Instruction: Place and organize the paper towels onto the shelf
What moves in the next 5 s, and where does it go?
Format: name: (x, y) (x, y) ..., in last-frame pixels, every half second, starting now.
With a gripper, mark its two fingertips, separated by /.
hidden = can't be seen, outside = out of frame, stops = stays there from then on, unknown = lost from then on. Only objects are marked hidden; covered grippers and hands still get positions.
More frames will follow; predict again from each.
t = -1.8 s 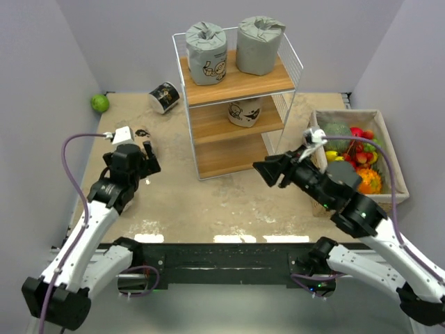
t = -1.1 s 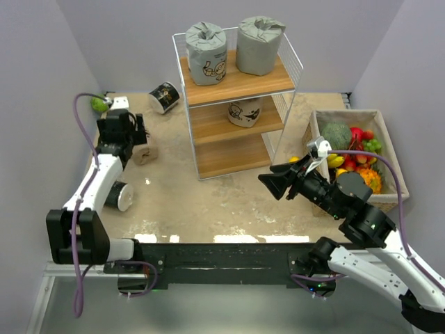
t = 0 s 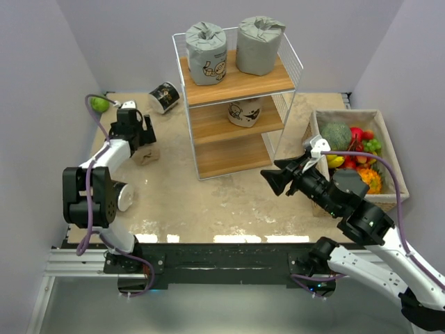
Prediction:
brown wrapped paper roll: (143, 148) (151, 159) (148, 155) (149, 155) (152, 161) (161, 187) (174, 198) stops
robot's left gripper: (129, 141)/(151, 137) (142, 159)/(160, 154) (116, 143)/(138, 134) (124, 135)/(146, 131) (142, 146)/(162, 144) (147, 173)/(165, 169) (157, 188)/(175, 182) (136, 171)/(160, 164) (130, 169)/(155, 163) (124, 168)/(149, 162) (124, 168)/(149, 162)
robot's right gripper: (261, 170)/(273, 161) (259, 172)/(269, 166) (260, 174)/(271, 168) (263, 170)/(275, 166) (269, 170)/(282, 166) (279, 174)/(292, 170) (265, 184)/(276, 182) (232, 190)/(242, 189) (193, 198)/(207, 196) (178, 197)/(192, 198) (173, 201)/(186, 202)

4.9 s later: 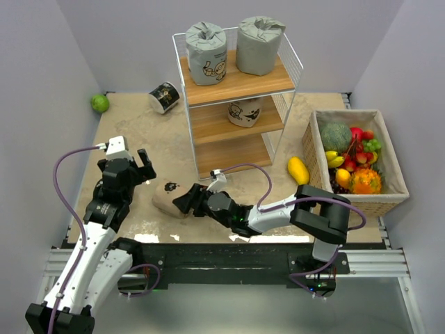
brown wrapped paper roll: (172, 198) (171, 198) (172, 197) (170, 196) (170, 197) (196, 197) (217, 209) stops
robot's right gripper: (173, 201)/(186, 202) (172, 200)/(185, 201) (173, 199)/(186, 200) (172, 199)/(184, 200) (174, 198)/(180, 197) (198, 198)/(204, 194) (211, 214)/(217, 197) (208, 216)/(215, 196) (211, 194)/(215, 189) (218, 198)/(222, 193) (209, 200)/(219, 186)

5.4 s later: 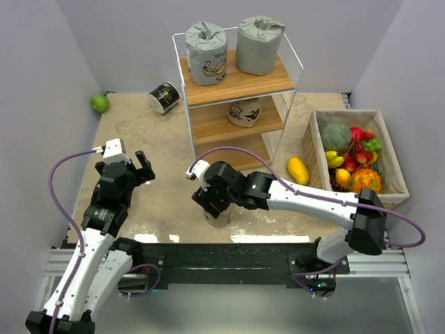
brown wrapped paper roll: (218, 211) (218, 211) (224, 180) (231, 148) (228, 123) (238, 143) (242, 165) (244, 184) (232, 173) (224, 142) (221, 127)
robot's right gripper: (206, 209)/(216, 194) (212, 215)/(219, 203) (217, 205)/(219, 197) (227, 165)/(229, 156) (225, 140)/(225, 131) (242, 163)/(243, 153) (244, 181)/(243, 171) (260, 206)/(257, 195) (238, 182)/(236, 173) (225, 156)/(223, 147) (226, 139)/(225, 130)

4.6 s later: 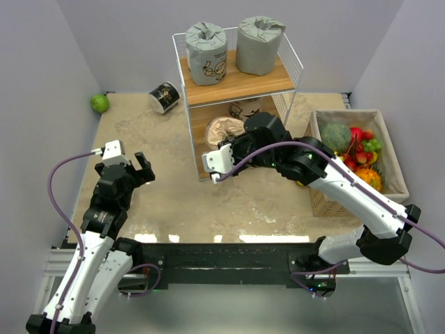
brown wrapped paper roll: (226, 134) (219, 125) (214, 118) (210, 114) stops
black wrapped paper roll: (116, 195) (116, 195) (116, 195) (116, 195) (116, 195) (116, 195) (116, 195) (116, 195) (129, 197) (148, 201) (166, 204)
robot's left gripper: (123, 169)/(148, 163) (123, 169)/(148, 163) (123, 169)/(148, 163) (123, 169)/(148, 163) (123, 169)/(148, 163) (123, 170)/(149, 163) (121, 173)/(146, 164) (96, 189)/(116, 170) (90, 197)/(106, 176) (113, 200)/(129, 181) (150, 207)/(167, 190)
robot's right gripper: (227, 150)/(226, 141) (222, 138)/(220, 129) (220, 135)/(218, 121) (220, 128)/(218, 112) (221, 135)/(221, 128) (206, 130)/(207, 125) (208, 121)/(209, 116) (219, 151)/(227, 131) (214, 188)/(222, 162) (221, 185)/(234, 169) (221, 181)/(235, 174)

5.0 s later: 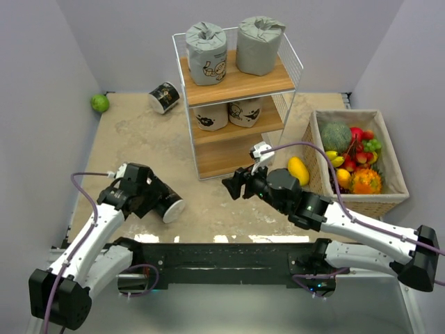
black wrapped paper roll: (166, 204) (168, 198) (164, 201) (170, 207) (172, 208) (176, 208) (188, 214) (194, 225) hidden (194, 225) (232, 195)
robot's left gripper: (150, 207)/(166, 190) (137, 192)/(156, 175) (129, 190)/(149, 175) (147, 199)/(166, 185) (143, 193)/(163, 179) (125, 185)/(147, 171) (121, 186)/(143, 172) (119, 181)/(143, 169) (97, 184)/(120, 166) stops
robot's right gripper: (223, 180)/(237, 172) (191, 199)/(204, 198) (177, 201)/(189, 202) (176, 198)/(187, 199) (173, 203)/(183, 201) (167, 218)/(175, 214) (205, 236)/(212, 231) (210, 241)/(220, 232) (178, 235)/(189, 223) (183, 230)/(190, 223) (227, 207)/(229, 198)

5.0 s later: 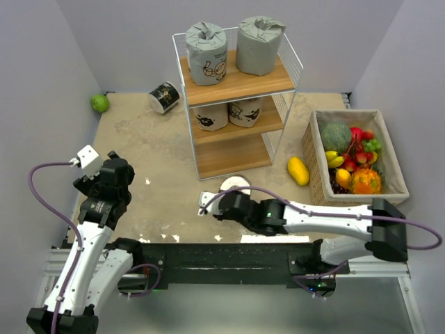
black wrapped paper roll: (235, 193) (247, 157) (245, 151) (244, 146) (243, 141) stops
black wrapped paper roll: (164, 97) (164, 97) (164, 97) (164, 97) (164, 97) (164, 97) (164, 97) (164, 97) (164, 97) (163, 108) (158, 131)
robot's left gripper: (95, 186)/(117, 168) (96, 186)/(118, 167) (96, 185)/(118, 167) (96, 185)/(118, 167) (105, 177)/(127, 162) (135, 138)/(155, 129) (145, 111)/(161, 103) (151, 106)/(166, 98) (158, 95)/(168, 90) (159, 106)/(165, 102) (149, 144)/(156, 139)
robot's right gripper: (229, 203)/(231, 195) (243, 166)/(244, 158) (238, 157)/(239, 150) (238, 153)/(240, 139) (236, 159)/(239, 144) (222, 218)/(227, 194) (224, 209)/(235, 184) (221, 197)/(236, 177) (209, 191)/(226, 171) (211, 186)/(230, 170) (228, 190)/(247, 178)

